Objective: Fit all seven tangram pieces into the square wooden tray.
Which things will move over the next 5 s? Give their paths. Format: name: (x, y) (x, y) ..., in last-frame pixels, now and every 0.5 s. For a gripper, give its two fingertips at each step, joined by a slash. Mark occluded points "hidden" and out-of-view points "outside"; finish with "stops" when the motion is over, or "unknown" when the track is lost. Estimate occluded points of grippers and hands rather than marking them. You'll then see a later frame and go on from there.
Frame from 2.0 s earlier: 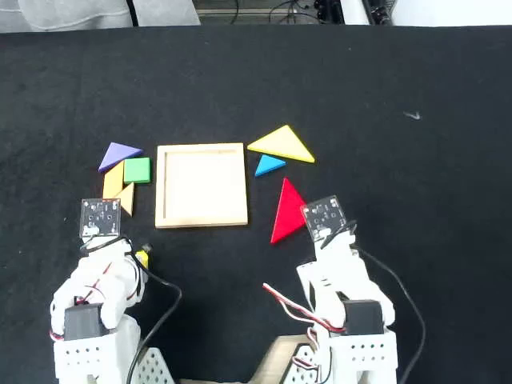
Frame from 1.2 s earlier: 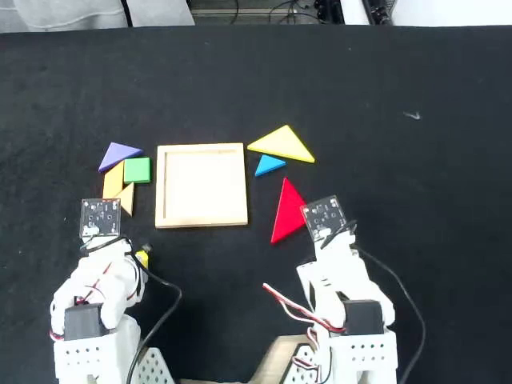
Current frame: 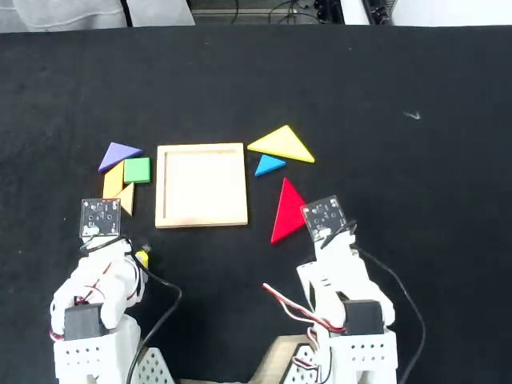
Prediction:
left gripper: (110, 254)/(146, 248) (110, 254)/(146, 248) (114, 254)/(150, 249) (111, 246)/(147, 240) (67, 216)/(100, 204) (59, 199)/(91, 189) (91, 196)/(125, 190) (114, 203)/(148, 195) stops
right gripper: (318, 264)/(328, 261) (318, 264)/(328, 261) (318, 264)/(328, 261) (318, 264)/(328, 261) (316, 251)/(328, 248) (312, 228)/(326, 223) (310, 222)/(324, 216) (310, 222)/(325, 215) (288, 210)/(307, 205) (284, 210)/(310, 208) (280, 212)/(309, 211)

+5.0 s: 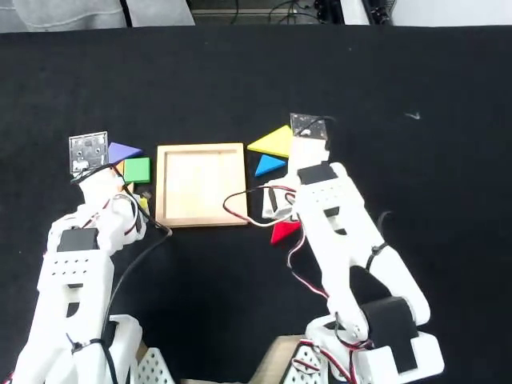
large red triangle: (289, 212) (289, 212) (289, 212) (287, 212) (282, 211) (280, 210) (278, 209) (260, 190) (228, 180) (200, 190) (201, 198)
left gripper: (112, 204)/(146, 195) (112, 204)/(146, 195) (112, 204)/(146, 195) (112, 204)/(146, 195) (112, 204)/(146, 195) (112, 204)/(146, 195) (112, 204)/(146, 195) (84, 227)/(114, 215) (61, 245)/(87, 230) stops
right gripper: (280, 212)/(309, 211) (282, 213)/(315, 212) (280, 213)/(314, 212) (277, 211)/(305, 211) (278, 210)/(291, 210) (275, 208)/(288, 207) (273, 205)/(285, 204) (257, 192)/(266, 186) (228, 187)/(231, 176) (203, 196)/(201, 184) (203, 203)/(201, 191)

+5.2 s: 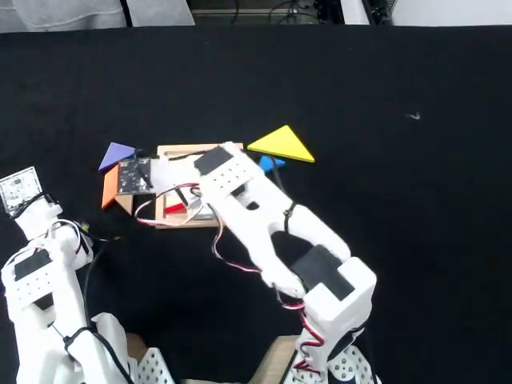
right gripper: (203, 206)/(201, 194) (203, 213)/(201, 201) (202, 217)/(201, 197) (204, 201)/(203, 180) (207, 187)/(208, 172) (208, 181)/(214, 171) (204, 187)/(210, 178) (204, 193)/(208, 182) (204, 190)/(208, 179) (277, 149)/(290, 140) (278, 149)/(292, 140)

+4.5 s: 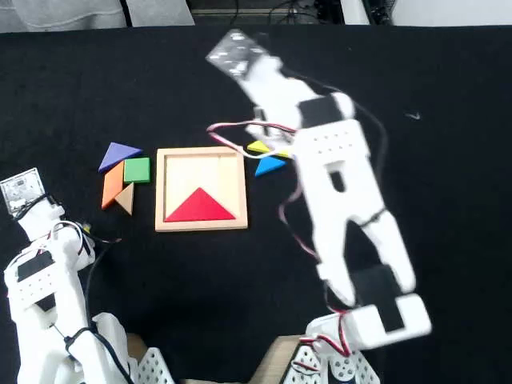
large yellow triangle: (282, 144) (282, 146) (281, 149) (287, 161) (292, 174) (297, 184) (297, 184) (296, 185) (294, 189) (297, 196) (298, 203)
right gripper: (277, 149)/(290, 140) (278, 149)/(292, 140) (280, 149)/(294, 140) (293, 158)/(308, 149) (307, 167)/(323, 158) (314, 175)/(333, 168) (295, 181)/(324, 176) (285, 186)/(314, 179) (282, 193)/(306, 185) (286, 194)/(305, 188) (288, 197)/(305, 192)

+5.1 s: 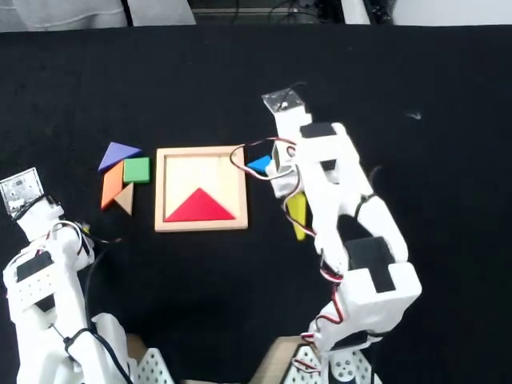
large yellow triangle: (298, 204) (299, 207) (296, 208) (247, 183) (203, 158) (163, 170) (172, 170) (172, 175) (174, 180) (177, 183) (177, 183)
right gripper: (288, 198)/(306, 193) (287, 204)/(307, 199) (289, 205)/(302, 201) (241, 183)/(254, 179) (198, 158)/(210, 157) (158, 169)/(170, 170) (166, 168)/(178, 169) (167, 173)/(179, 174) (166, 177)/(181, 178) (166, 175)/(185, 174) (174, 167)/(190, 165)

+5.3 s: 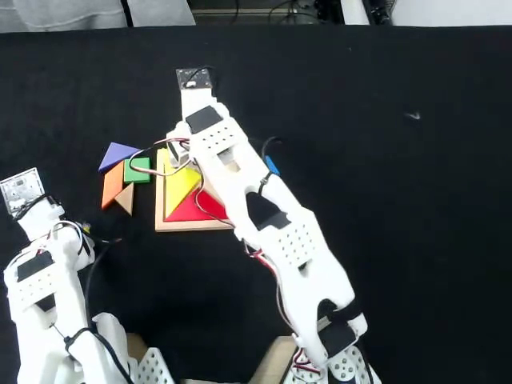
left gripper: (62, 242)/(88, 227) (62, 242)/(88, 227) (62, 242)/(88, 227) (62, 242)/(88, 227) (63, 242)/(90, 226) (64, 242)/(92, 228) (63, 241)/(92, 227) (63, 223)/(97, 211) (69, 184)/(108, 175) (114, 147)/(158, 139) (112, 148)/(136, 131)
right gripper: (184, 166)/(197, 164) (178, 180)/(189, 177) (190, 170)/(202, 168) (183, 163)/(195, 161) (206, 148)/(219, 144) (274, 141)/(289, 137) (302, 178)/(316, 174) (296, 214)/(309, 210) (294, 229)/(307, 224) stops

